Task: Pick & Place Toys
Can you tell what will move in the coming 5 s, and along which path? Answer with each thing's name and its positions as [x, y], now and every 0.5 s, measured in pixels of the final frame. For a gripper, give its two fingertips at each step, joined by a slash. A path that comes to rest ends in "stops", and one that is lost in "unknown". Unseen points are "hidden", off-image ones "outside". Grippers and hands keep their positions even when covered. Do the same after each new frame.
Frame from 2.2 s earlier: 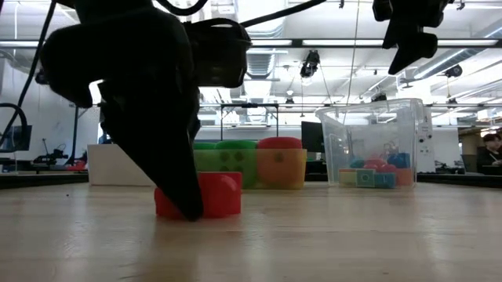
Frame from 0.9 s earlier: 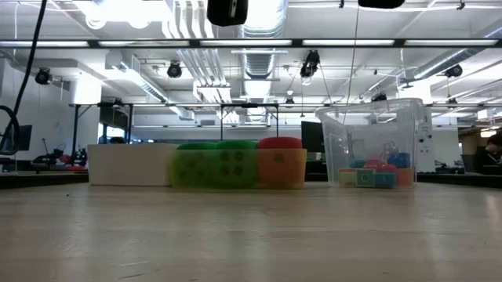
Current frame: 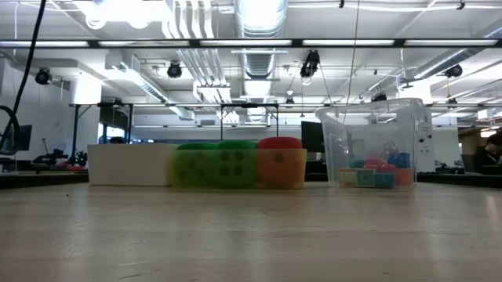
red plastic toy: hidden hidden hidden hidden hidden hidden [351, 88] [366, 127] [364, 143] [366, 142] [371, 148]
robot's right gripper: outside outside outside outside outside [310, 23]/[316, 37] [344, 78]/[352, 85] [353, 118]/[361, 123] [354, 140]/[359, 143] [358, 136]/[364, 138] [362, 145]/[368, 145]

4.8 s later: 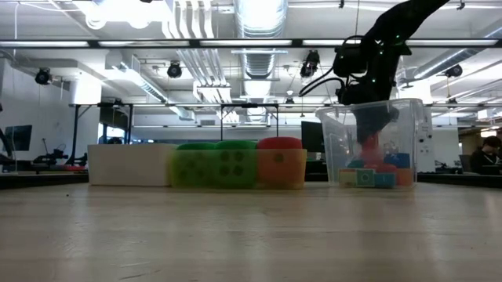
red plastic toy: [370, 148] [370, 149] [364, 154] [363, 157] stops
robot's left gripper: outside outside outside outside [179, 6]/outside outside [133, 39]/outside [121, 44]/[79, 1] [122, 59]/[79, 24] [126, 85]/[88, 53] [126, 94]/[90, 61]
robot's right gripper: [362, 144]/[367, 145] [363, 146]/[369, 146] [358, 141]/[368, 145] [352, 135]/[366, 139] [352, 96]/[356, 100] [335, 4]/[335, 9] outside outside outside outside outside

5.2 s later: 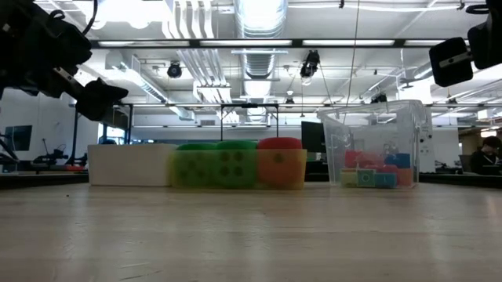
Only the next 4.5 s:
robot's right gripper: outside/[500, 13] outside/[500, 13] outside/[500, 13] outside/[500, 14] outside/[500, 14] [476, 22]/[454, 31] [422, 52]/[411, 59] stops

